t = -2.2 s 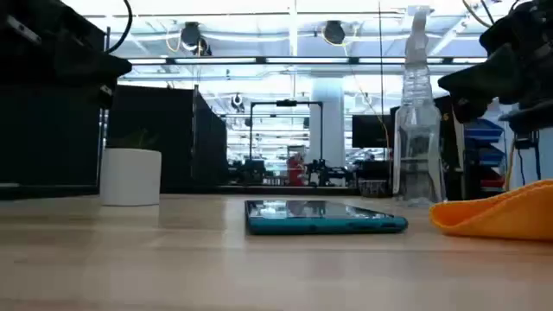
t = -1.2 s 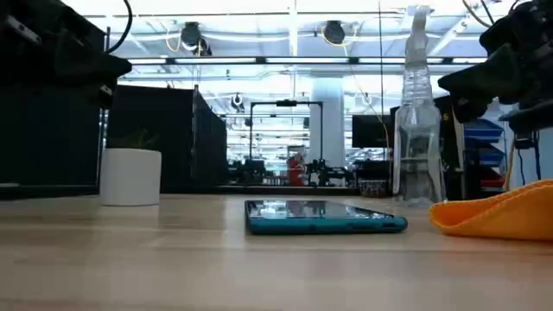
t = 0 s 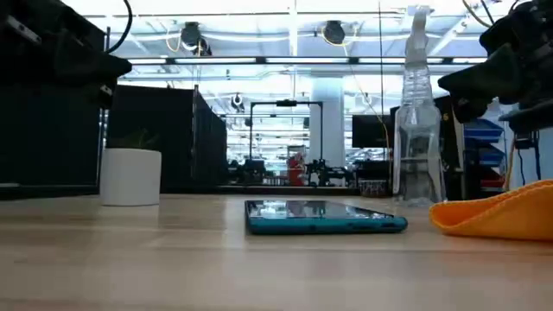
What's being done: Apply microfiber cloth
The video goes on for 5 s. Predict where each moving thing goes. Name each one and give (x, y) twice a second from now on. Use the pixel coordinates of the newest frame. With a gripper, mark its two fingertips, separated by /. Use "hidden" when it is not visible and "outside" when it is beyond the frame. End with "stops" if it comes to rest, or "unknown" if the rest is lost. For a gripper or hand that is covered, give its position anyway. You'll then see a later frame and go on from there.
glass cleaner spray bottle: (418, 128) (418, 128) (418, 128) (418, 128) (418, 128) (418, 128) (418, 128) (418, 128) (412, 128) (395, 129) (380, 130)
left gripper: (130, 65)/(129, 69) (130, 65)/(129, 69) (130, 65)/(129, 69) (130, 65)/(129, 69) (130, 65)/(129, 69) (136, 68)/(133, 73) (136, 68)/(134, 72) (139, 68)/(136, 73) (142, 71)/(139, 75) (146, 72)/(143, 76) (168, 63)/(165, 68)
right gripper: (438, 81)/(442, 86) (438, 81)/(442, 86) (438, 81)/(442, 86) (438, 81)/(442, 86) (438, 81)/(442, 86) (438, 81)/(442, 86) (435, 63)/(438, 68) (433, 65)/(436, 71) (426, 88)/(428, 94) (410, 99)/(413, 105) (395, 99)/(398, 105)

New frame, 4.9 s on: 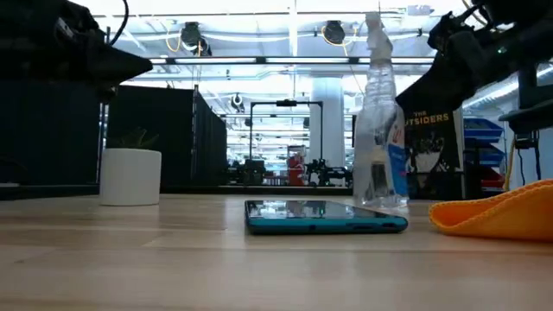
glass cleaner spray bottle: (380, 130) (377, 130) (374, 130) (370, 130) (371, 130) (378, 132) (379, 132) (381, 131) (385, 130) (390, 128) (395, 126)
left gripper: (152, 64)/(149, 68) (231, 61)/(229, 65) (311, 83)/(308, 88) (365, 105)/(362, 110) (358, 111)/(355, 115) (348, 121)/(345, 124) (353, 121)/(349, 124) (357, 120)/(353, 124) (350, 118)/(347, 122) (341, 114)/(338, 119) (332, 111)/(328, 116)
right gripper: (396, 98)/(399, 105) (392, 100)/(396, 106) (384, 89)/(390, 98) (375, 75)/(383, 88) (386, 76)/(391, 90) (415, 71)/(409, 92) (414, 82)/(410, 105) (413, 94)/(410, 117) (420, 102)/(417, 121) (430, 110)/(426, 124) (439, 118)/(435, 126)

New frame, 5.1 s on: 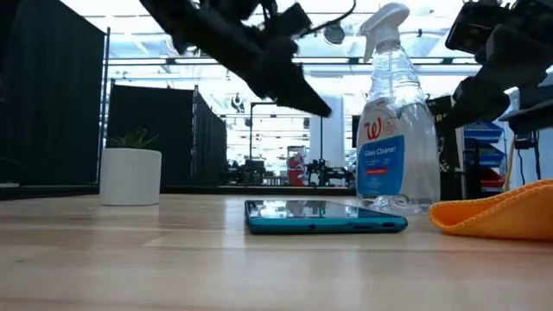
teal smartphone: (315, 216) (315, 216) (315, 216) (315, 216) (315, 216) (315, 216) (315, 216) (315, 216) (309, 216) (304, 215) (306, 189)
glass cleaner spray bottle: (396, 126) (396, 126) (396, 126) (396, 126) (396, 126) (395, 126) (392, 126) (390, 126) (381, 126) (373, 126) (374, 126)
left gripper: (330, 111)/(327, 116) (278, 89)/(272, 104) (239, 68)/(234, 97) (237, 76)/(229, 101) (239, 82)/(228, 108) (244, 101)/(223, 127) (248, 150)/(216, 172) (253, 200)/(210, 216) (268, 195)/(221, 215) (282, 191)/(233, 214) (323, 177)/(278, 206)
right gripper: (441, 119)/(436, 127) (473, 128)/(471, 129) (517, 138)/(514, 131) (516, 176)/(515, 173) (498, 186)/(501, 189) (479, 192)/(482, 195) (435, 202)/(439, 205) (391, 212)/(397, 214) (378, 213)/(383, 215) (364, 214)/(370, 217) (362, 213)/(368, 217)

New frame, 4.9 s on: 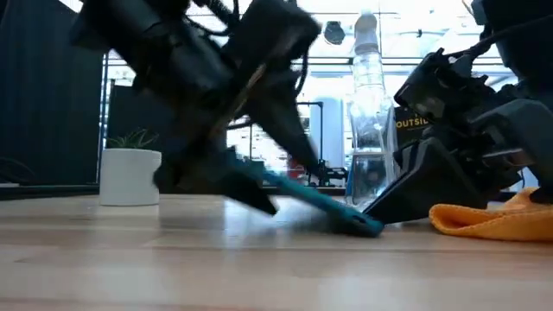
teal smartphone: (304, 194) (311, 174) (292, 149) (303, 11) (327, 2) (323, 1) (312, 2) (290, 1) (265, 2) (260, 5) (263, 9)
glass cleaner spray bottle: (372, 126) (382, 126) (388, 126) stops
left gripper: (324, 180)/(275, 213) (320, 166)/(289, 185) (286, 141)/(265, 152) (283, 0)/(264, 10) outside outside outside outside outside outside (273, 6)/(265, 11)
right gripper: (361, 215)/(367, 219) (364, 206)/(368, 209) (407, 181)/(412, 185) (421, 69)/(434, 74) (409, 12)/(418, 23) (395, 0)/(402, 11) (380, 0)/(386, 9) (371, 0)/(377, 8) (429, 5)/(420, 31) (427, 13)/(422, 38) (423, 26)/(425, 50)

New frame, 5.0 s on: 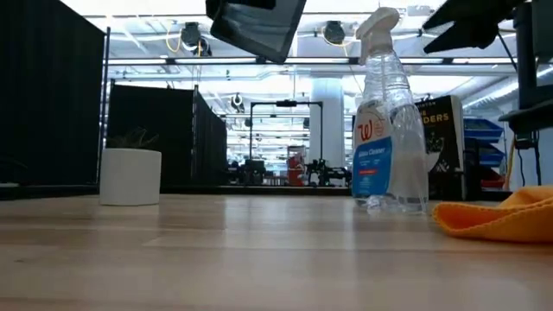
teal smartphone: (264, 9) (271, 22) (283, 34) (291, 38) (298, 43) (304, 44) (302, 28) (306, 14) (314, 16) (313, 26) (312, 35)
glass cleaner spray bottle: (388, 126) (388, 126) (388, 126) (384, 126) (379, 126) (376, 126) (376, 126) (376, 126) (376, 126) (381, 125) (385, 124)
left gripper: (273, 6)/(265, 11) (276, 27)/(269, 31) (289, 41)/(281, 45) (297, 45)/(289, 48) (305, 49)/(297, 52) (310, 49)/(303, 51) (308, 31)/(302, 35) (317, 12)/(311, 16) (325, 16)/(318, 20) (321, 27)/(314, 31) (317, 38)/(310, 41)
right gripper: (423, 27)/(425, 50) (413, 38)/(408, 60) (405, 34)/(391, 55) (392, 36)/(377, 58) (378, 39)/(362, 61) (369, 41)/(353, 62) (378, 36)/(364, 57) (376, 27)/(364, 52) (370, 31)/(362, 54) (368, 37)/(356, 58) (366, 43)/(350, 63)

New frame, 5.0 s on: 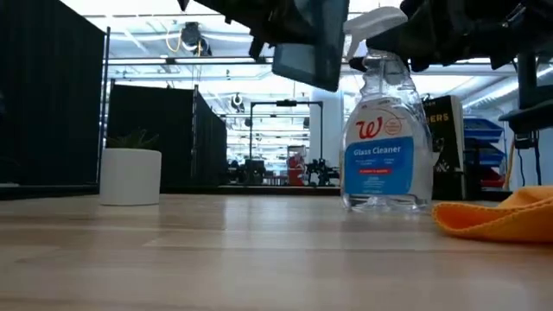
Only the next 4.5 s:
teal smartphone: (312, 35) (297, 13) (312, 59) (321, 88) (307, 94) (294, 112) (308, 127) (314, 124) (304, 103) (287, 64)
glass cleaner spray bottle: (385, 124) (385, 125) (385, 126) (379, 129) (374, 132) (375, 132) (381, 131) (390, 127) (394, 124) (395, 124)
left gripper: (317, 38)/(310, 41) (308, 10)/(302, 14) (322, 62)/(316, 64) (330, 94)/(324, 95) (315, 103)/(310, 103) (301, 126)/(297, 122) (316, 142)/(312, 138) (322, 139)/(317, 135) (311, 118)/(306, 114) (291, 72)/(286, 72)
right gripper: (366, 43)/(350, 63) (401, 54)/(395, 71) (412, 91)/(398, 101) (415, 111)/(398, 118) (412, 119)/(399, 124) (403, 133)/(393, 134) (390, 141)/(380, 140) (390, 142)/(379, 140) (410, 128)/(400, 127) (425, 60)/(413, 76)

